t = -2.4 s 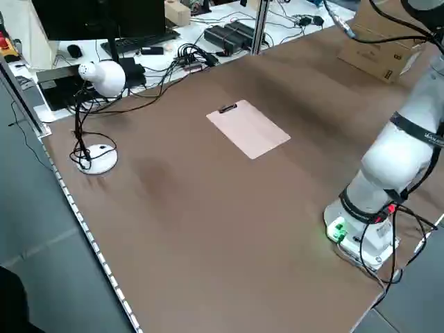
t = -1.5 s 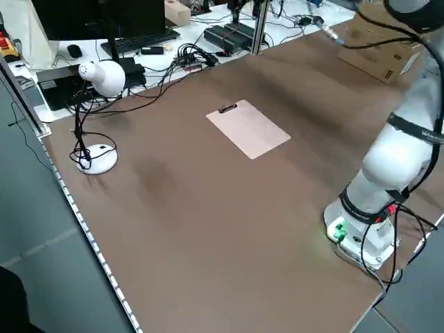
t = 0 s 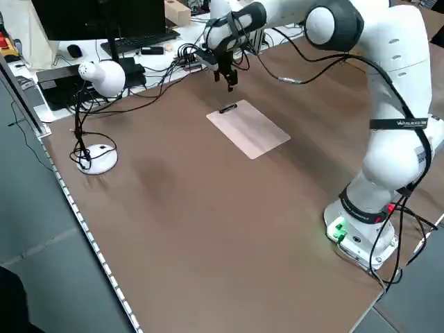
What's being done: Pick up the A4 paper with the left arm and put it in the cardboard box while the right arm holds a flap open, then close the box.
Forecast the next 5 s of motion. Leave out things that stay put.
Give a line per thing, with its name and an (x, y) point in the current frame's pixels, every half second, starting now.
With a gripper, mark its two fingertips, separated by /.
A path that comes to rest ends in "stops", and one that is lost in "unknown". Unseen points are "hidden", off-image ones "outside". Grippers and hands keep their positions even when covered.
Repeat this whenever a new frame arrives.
pink A4 paper on clipboard: (248, 129) (248, 129) (248, 129) (248, 129) (248, 129) (247, 128) (245, 125) (242, 120) (243, 107) (245, 89) (250, 72)
cardboard box: (383, 43) (383, 43) (383, 43) (383, 43) (383, 43) (383, 43) (383, 43) (383, 43) (381, 44) (379, 45) (373, 48)
left gripper: (230, 91)/(217, 81) (233, 102)/(220, 94) (233, 108)/(221, 100) (232, 109)/(222, 104) (231, 109)/(223, 106) (229, 109)/(224, 106) (228, 105)/(224, 102) (226, 98)/(222, 96) (226, 84)/(222, 81) (227, 64)/(223, 61) (231, 46)/(227, 43)

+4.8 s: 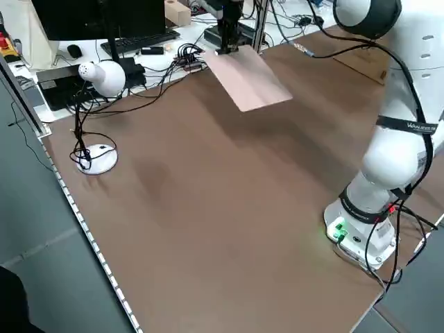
pink A4 paper on clipboard: (246, 78) (255, 63) (264, 48) (289, 35) (305, 29) (320, 24) (331, 21) (339, 21) (350, 20) (357, 18) (364, 16)
cardboard box: (377, 46) (367, 52) (356, 58) (347, 65) (341, 69) (336, 71) (332, 73) stops
left gripper: (228, 52)/(224, 49) (236, 37)/(231, 34) (243, 22)/(239, 19) (264, 13)/(259, 10) (278, 8)/(274, 6) (290, 3)/(286, 2) (298, 1)/(293, 0) outside outside outside outside
right gripper: outside outside (413, 26)/(410, 22) (408, 31)/(404, 28) (404, 34)/(401, 31) (402, 36)/(398, 32) stops

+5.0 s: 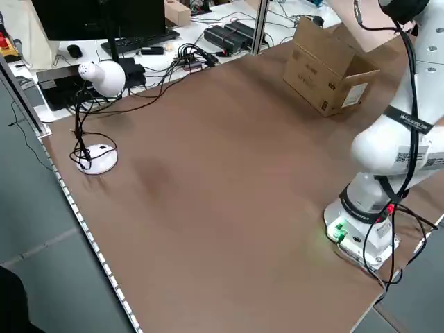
pink A4 paper on clipboard: (364, 16) (360, 18) (354, 22) (346, 31) (338, 39) (336, 45) (335, 49) (335, 53) (334, 57) (334, 60) (334, 63)
left gripper: outside outside outside outside (320, 11)/(316, 9) (323, 15)/(318, 13) (324, 19)/(320, 17) (325, 23)/(321, 21) (326, 27)/(322, 24) (327, 31)/(323, 28) (329, 34)/(324, 31)

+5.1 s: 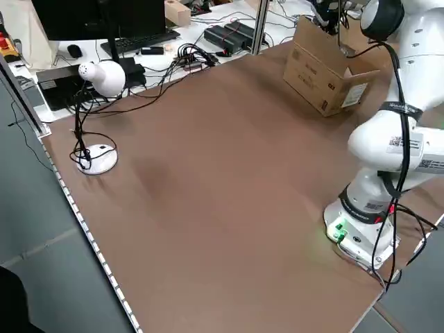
left gripper: (329, 35)/(325, 32) (330, 38)/(323, 32) (332, 39)/(321, 31) (331, 36)/(319, 27) (326, 39)/(317, 33) (321, 42)/(315, 38) (318, 45)/(315, 42) (320, 49)/(317, 46) (320, 48)/(316, 45) (316, 40)/(313, 38) (313, 33)/(309, 30)
right gripper: (400, 37)/(397, 33) (400, 37)/(397, 33) (400, 37)/(397, 33) (398, 37)/(394, 33) (393, 37)/(389, 34) (387, 37)/(384, 34) (381, 38)/(378, 35) (374, 39)/(371, 36) (366, 42)/(363, 39) (358, 47)/(356, 45) (351, 53)/(348, 50)

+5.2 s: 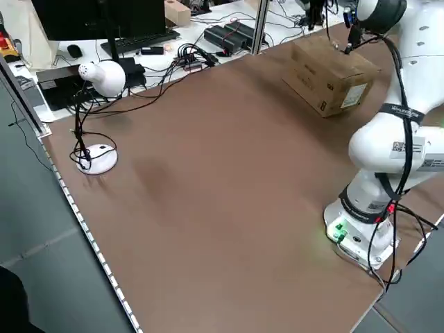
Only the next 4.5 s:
left gripper: (312, 30)/(308, 27) (287, 20)/(281, 11) (268, 15)/(261, 6) (251, 12)/(244, 3) (245, 10)/(236, 1) (253, 10)/(245, 1) (252, 10)/(244, 0) (251, 9)/(243, 0) outside outside
right gripper: (348, 55)/(345, 53) (347, 56)/(344, 54) (347, 56)/(344, 54) (346, 57)/(344, 55) (348, 54)/(345, 51) (352, 45)/(349, 43) (368, 33)/(365, 31) (384, 22)/(381, 19) outside outside

